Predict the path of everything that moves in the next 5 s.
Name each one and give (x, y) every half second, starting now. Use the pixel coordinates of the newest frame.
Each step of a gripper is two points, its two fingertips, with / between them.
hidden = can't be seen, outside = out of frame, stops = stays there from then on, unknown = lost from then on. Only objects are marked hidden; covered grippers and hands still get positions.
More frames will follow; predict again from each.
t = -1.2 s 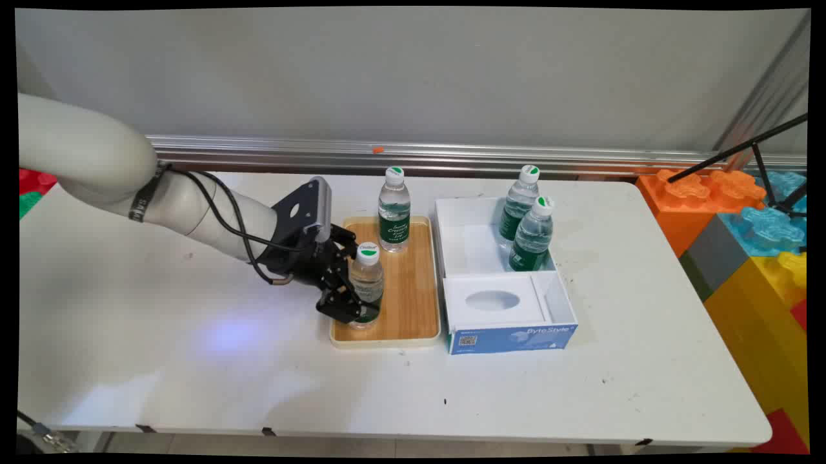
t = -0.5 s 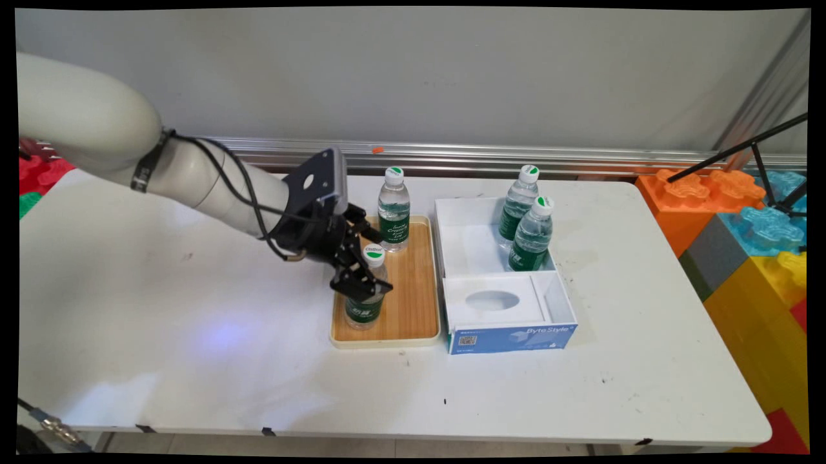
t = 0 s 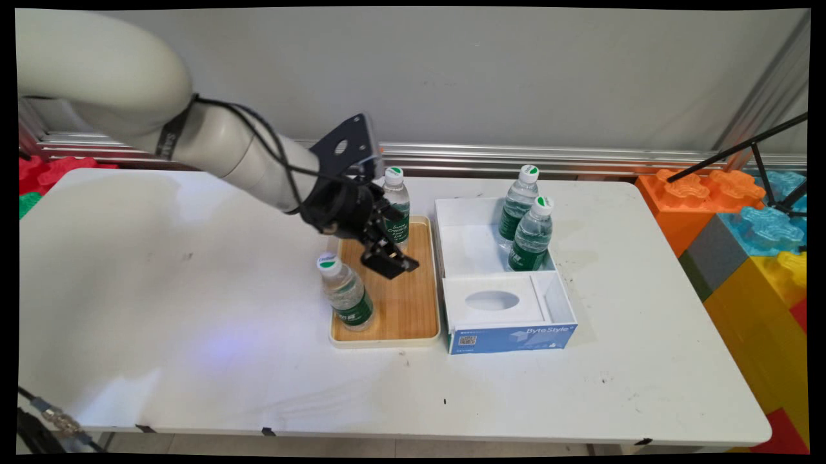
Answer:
green-label water bottle: (530, 238) (530, 238) (530, 238) (530, 238) (530, 238) (534, 232) (544, 214) (554, 196) (546, 178) (501, 160) (446, 153)
black robot gripper: (416, 266)/(403, 217) (449, 256)/(431, 210) (490, 255)/(471, 211) (518, 257)/(502, 216) (539, 257)/(520, 218) (556, 250)/(536, 213) (568, 228)/(548, 195) (579, 207)/(560, 177) (571, 184)/(554, 157) (522, 165)/(509, 137) (464, 160)/(455, 132)

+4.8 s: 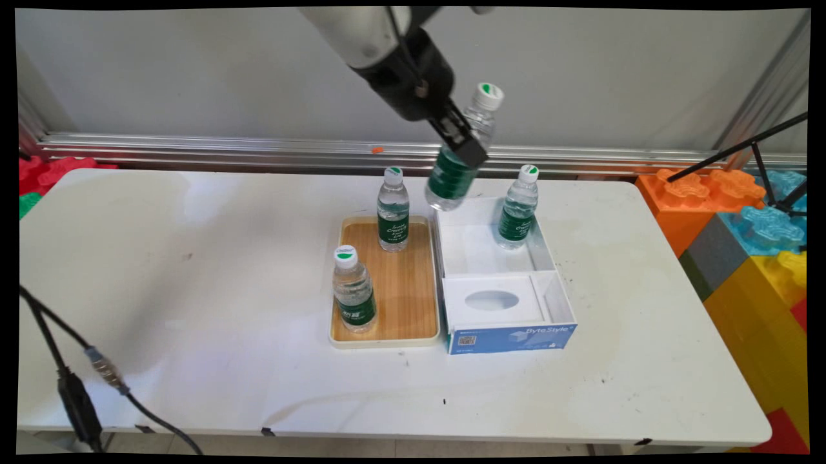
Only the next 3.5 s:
green-label water bottle: (461, 151) (424, 156) (407, 180) (384, 196) (366, 205) (356, 216) (356, 222) (356, 228)
black robot gripper: (480, 159)/(470, 130) (440, 163)/(433, 135) (419, 187)/(416, 161) (396, 202)/(394, 177) (376, 211)/(375, 186) (361, 221)/(361, 195) (359, 229)/(360, 199) (358, 237)/(360, 202)

